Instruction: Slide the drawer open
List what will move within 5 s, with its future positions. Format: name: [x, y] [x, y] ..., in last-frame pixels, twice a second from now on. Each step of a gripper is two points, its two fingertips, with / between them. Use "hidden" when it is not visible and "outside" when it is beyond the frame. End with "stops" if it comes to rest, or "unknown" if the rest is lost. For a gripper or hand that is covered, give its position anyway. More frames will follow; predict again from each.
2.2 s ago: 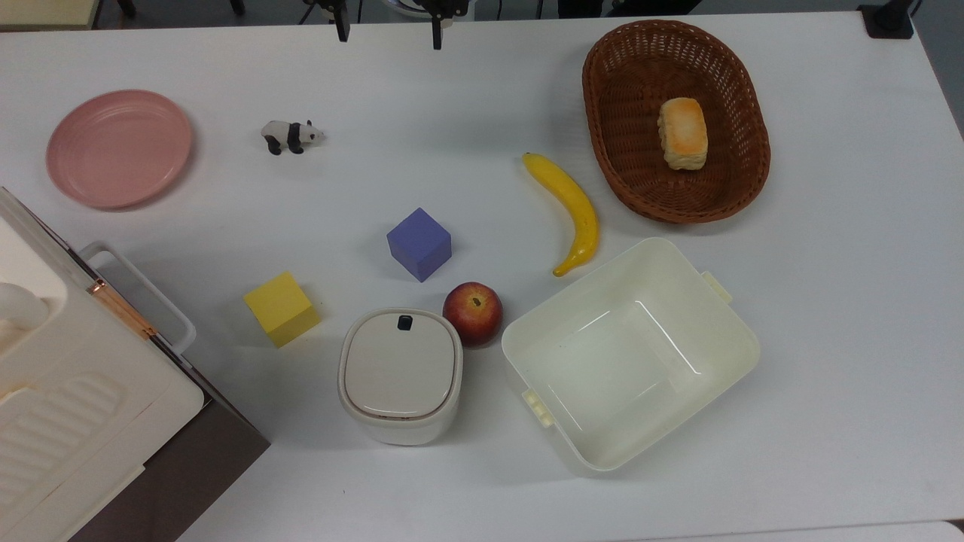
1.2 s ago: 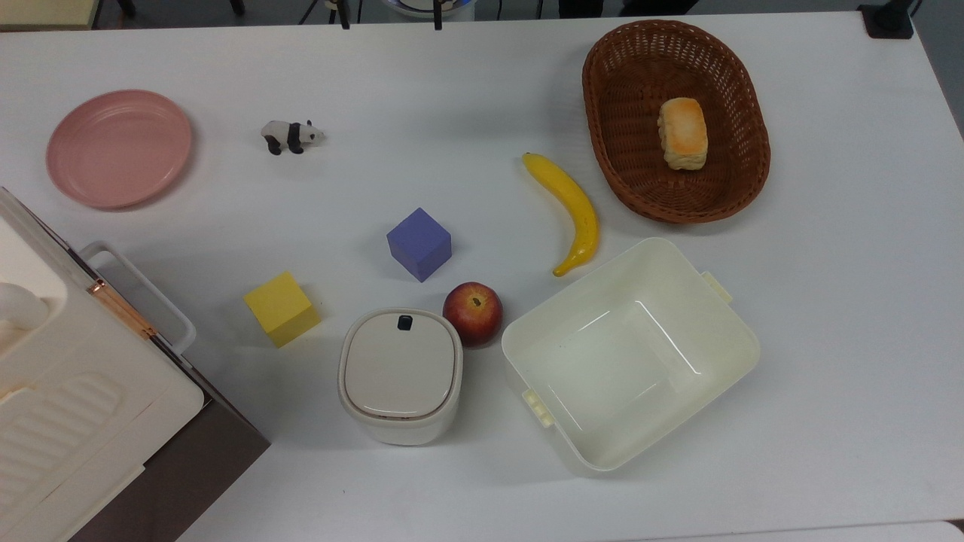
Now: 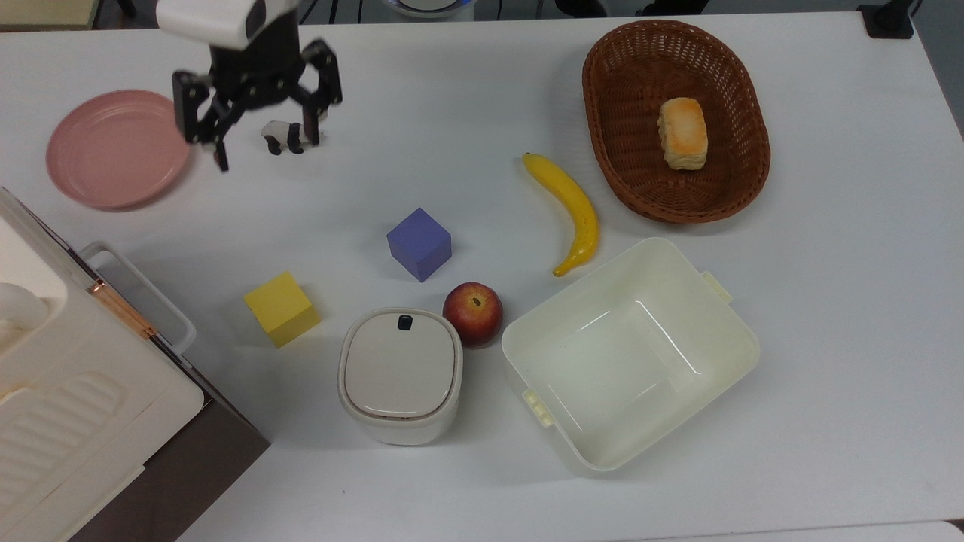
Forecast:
gripper: [224, 166]/[306, 144] [189, 212]/[271, 193] [154, 226]/[239, 210] [142, 260]/[227, 243] [132, 277]/[218, 261] [135, 284]/[220, 268] [135, 291]/[220, 274] [139, 295]/[222, 278] [139, 296]/[222, 279] [142, 306]/[224, 288] [143, 307]/[223, 290]

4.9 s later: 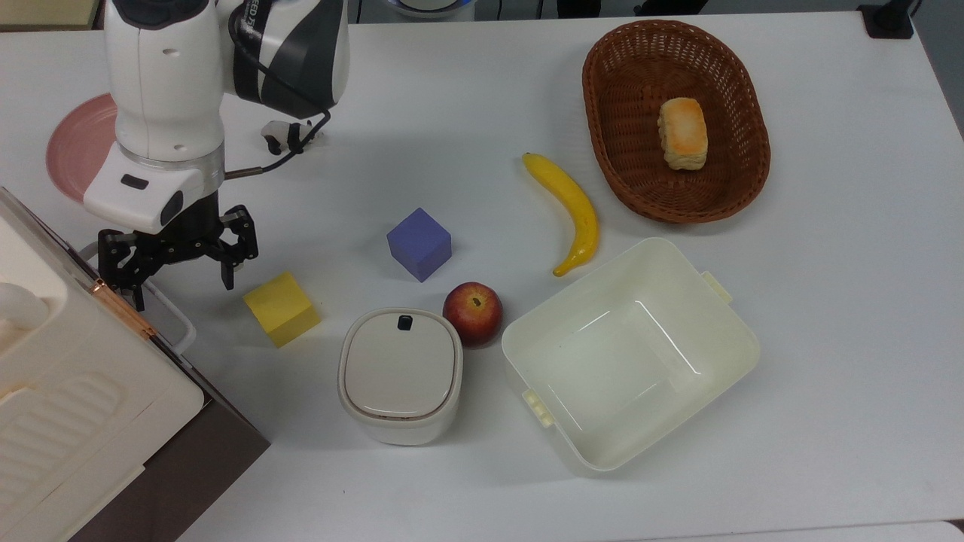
gripper: [142, 306]/[224, 289] [151, 309]/[214, 295] [152, 309]/[210, 296] [155, 309]/[204, 298] [155, 309]/[203, 299] [151, 307]/[195, 298] [147, 305]/[186, 297] [151, 305]/[177, 300] stops

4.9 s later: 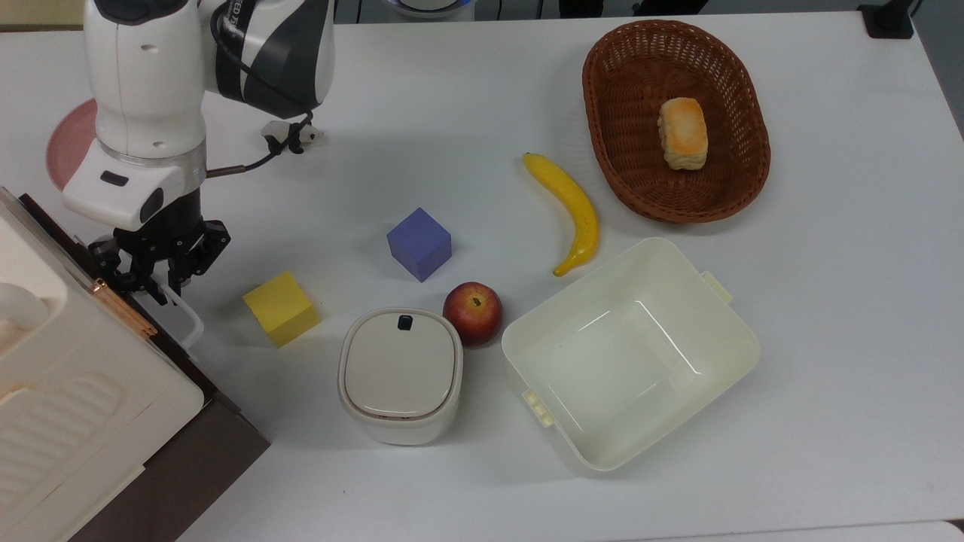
wooden drawer with white handle: [77, 354] [77, 354] [81, 351] [85, 351] [93, 345] [107, 333] [124, 320] [140, 308] [152, 301] [161, 294] [167, 289]
gripper: [161, 306]/[173, 303] [160, 305]/[172, 303] [164, 305]/[176, 302] [171, 306]/[182, 303] [177, 298]/[188, 295] [191, 287]/[201, 285] [209, 274]/[219, 272] [225, 264]/[234, 262] [237, 256]/[246, 254] [246, 249]/[255, 246] [251, 245]/[261, 242]

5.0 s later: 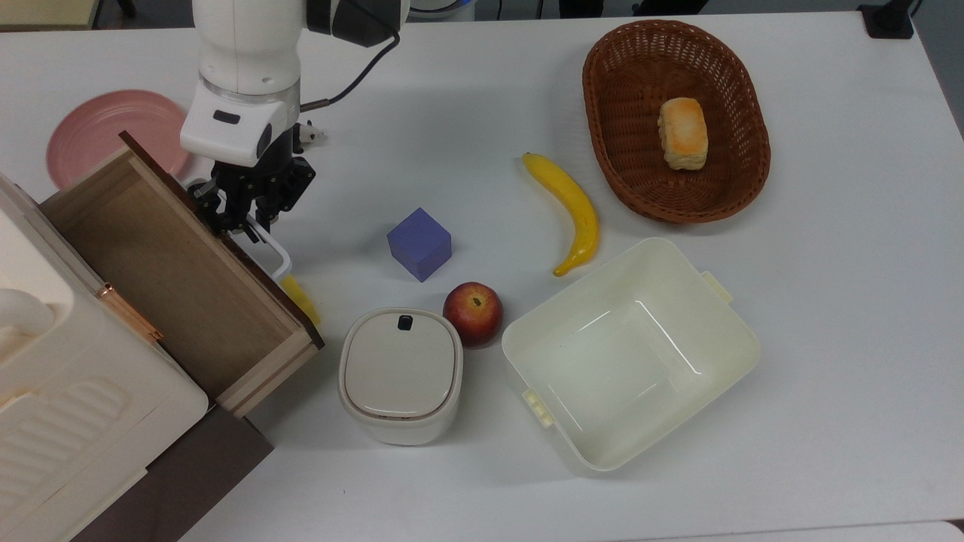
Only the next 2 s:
gripper: [252, 245]/[261, 242] [258, 248]/[293, 236] [240, 221]/[312, 199] [298, 158]/[373, 144] [350, 119]/[429, 124]

